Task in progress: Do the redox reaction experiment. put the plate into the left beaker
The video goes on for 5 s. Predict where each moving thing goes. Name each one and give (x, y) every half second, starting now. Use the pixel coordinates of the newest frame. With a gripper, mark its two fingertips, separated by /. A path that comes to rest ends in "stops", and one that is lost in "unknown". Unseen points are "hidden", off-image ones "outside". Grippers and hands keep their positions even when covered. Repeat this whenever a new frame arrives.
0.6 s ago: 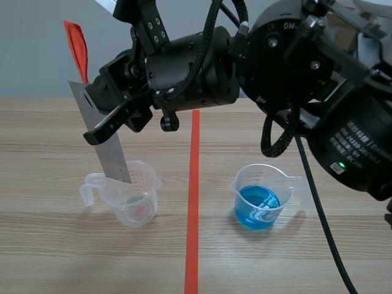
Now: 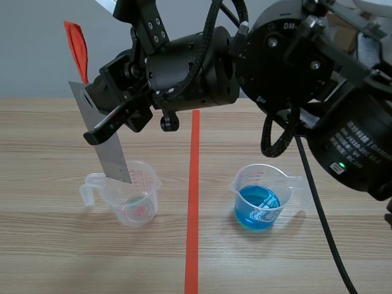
metal plate with red tag: (100, 128) (98, 121) (96, 115) (114, 135) (118, 162) (124, 174) (126, 175) stops
robot's right gripper: (94, 96)/(94, 95) (92, 87)/(93, 87) (92, 82)/(93, 82) (113, 107)/(113, 106) (115, 138)/(116, 138) (122, 153)/(123, 153) stops

